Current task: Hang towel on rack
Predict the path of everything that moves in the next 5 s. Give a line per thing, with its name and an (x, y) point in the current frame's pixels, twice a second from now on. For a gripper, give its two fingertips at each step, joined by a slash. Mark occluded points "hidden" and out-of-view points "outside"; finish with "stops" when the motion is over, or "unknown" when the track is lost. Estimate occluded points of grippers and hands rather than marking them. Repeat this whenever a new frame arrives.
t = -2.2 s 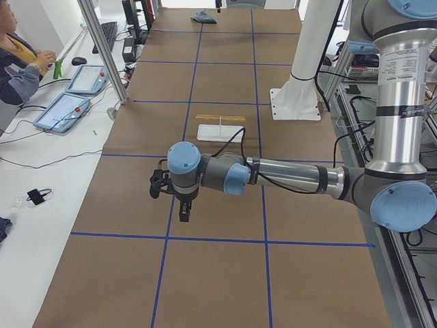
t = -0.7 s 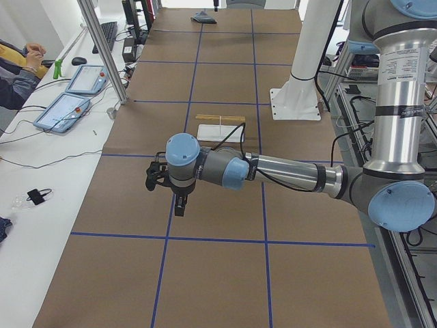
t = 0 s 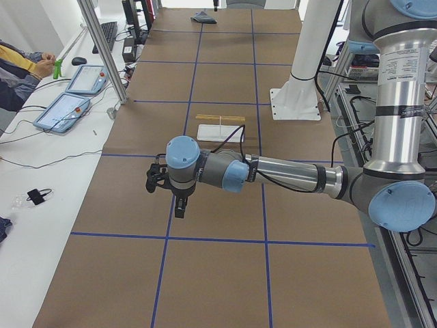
grey and blue towel: (203, 18) (203, 18) (203, 18) (203, 18) (203, 18) (203, 18) (203, 18) (203, 18) (203, 18) (199, 17) (191, 17)
robot's left gripper: (181, 213)/(185, 190) (180, 214)/(185, 191) (178, 213)/(183, 190) (177, 213)/(182, 189) (176, 212)/(181, 189) (175, 212)/(180, 188) (173, 211)/(179, 187) (173, 210)/(179, 187) (174, 210)/(179, 187) (173, 209)/(178, 186) (167, 194)/(167, 171)
robot's right gripper: (215, 14)/(216, 9) (215, 16)/(217, 11) (214, 18)/(217, 13) (214, 22)/(218, 16) (214, 23)/(217, 17) (210, 24)/(214, 18) (211, 25)/(215, 20) (213, 25)/(215, 21) (214, 25)/(215, 24) (205, 21)/(205, 20) (191, 7)/(191, 7)

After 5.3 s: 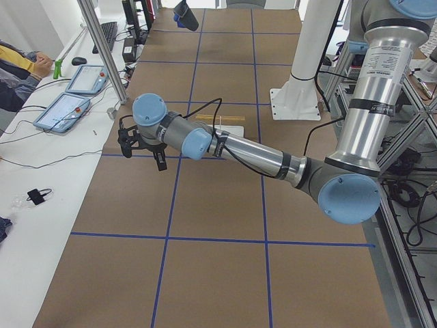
grey and blue towel: (186, 16) (187, 26) (188, 35) (189, 44) (191, 47) (194, 50) (196, 53) (200, 59) (202, 61) stops
robot's left gripper: (162, 167)/(157, 144) (167, 137)/(159, 116) (164, 139)/(165, 117) (171, 126)/(168, 105) (180, 110)/(170, 89) (184, 99)/(168, 83) (186, 86)/(168, 75) (192, 77)/(174, 69) (200, 73)/(182, 65) (205, 70)/(188, 62) (207, 65)/(191, 57)
robot's right gripper: (184, 7)/(184, 7) (183, 20)/(183, 20) (186, 27)/(186, 27) (188, 30)/(188, 30) (190, 32)/(191, 32) (192, 34)/(193, 35) (196, 38)/(196, 39) (200, 44)/(200, 44) (202, 46)/(203, 47) stops

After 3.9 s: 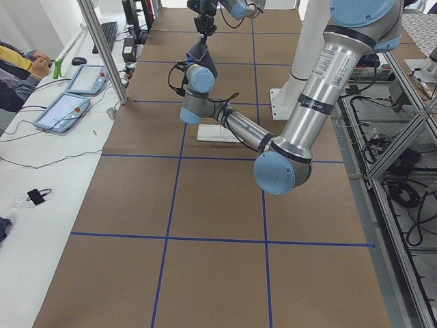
grey and blue towel: (202, 61) (202, 62) (203, 62) (203, 63) (203, 63) (203, 63) (200, 64) (207, 72) (216, 81) (221, 89) (222, 98)
robot's left gripper: (198, 74)/(181, 65) (204, 71)/(187, 62) (207, 66)/(191, 58) (207, 63)/(191, 55) (201, 59)/(195, 56) (199, 58)/(198, 58) (199, 56)/(199, 56) (203, 58)/(202, 58) (214, 70)/(214, 69) (224, 78)/(224, 78) (219, 89)/(219, 88)
robot's right gripper: (202, 46)/(202, 46) (203, 48)/(203, 48) (204, 48)/(204, 48) (204, 48)/(205, 48) (205, 48)/(205, 48) (205, 48)/(205, 48) (201, 46)/(208, 50) (198, 37)/(210, 44) (200, 35)/(211, 41) stops

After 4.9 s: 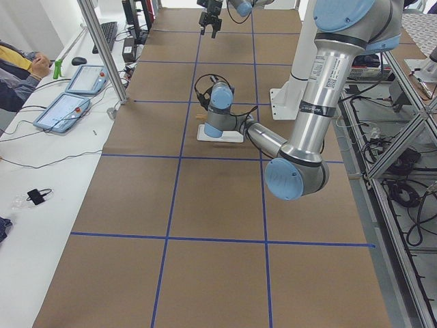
grey and blue towel: (222, 96) (221, 106) (220, 116) (218, 126) (217, 125) stops
robot's left gripper: (220, 86)/(220, 86) (217, 101)/(217, 100) (221, 116)/(221, 116) (217, 121)/(217, 120) (215, 128)/(215, 128) (213, 133)/(213, 132) (212, 133)/(212, 133) (211, 135)/(211, 134) (212, 141)/(208, 126) (202, 142)/(199, 124) (190, 166)/(191, 146)
robot's right gripper: (202, 37)/(211, 41) (200, 37)/(210, 40) (198, 34)/(207, 37) (195, 35)/(204, 37) (193, 35)/(202, 37) (194, 35)/(202, 36) (207, 32)/(211, 28) (213, 24)/(215, 19) stops

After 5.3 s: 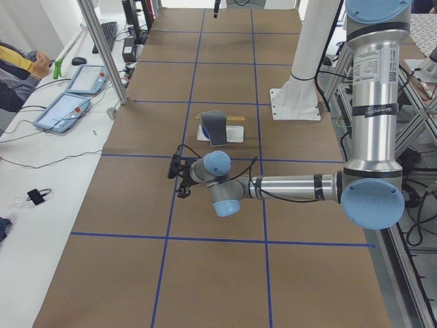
robot's left gripper: (175, 193)/(181, 174) (161, 224)/(172, 206) (176, 222)/(185, 202) (185, 221)/(194, 200) (186, 214)/(192, 193) (186, 205)/(192, 184) (185, 197)/(191, 175) (186, 191)/(192, 170) (187, 199)/(194, 178) stops

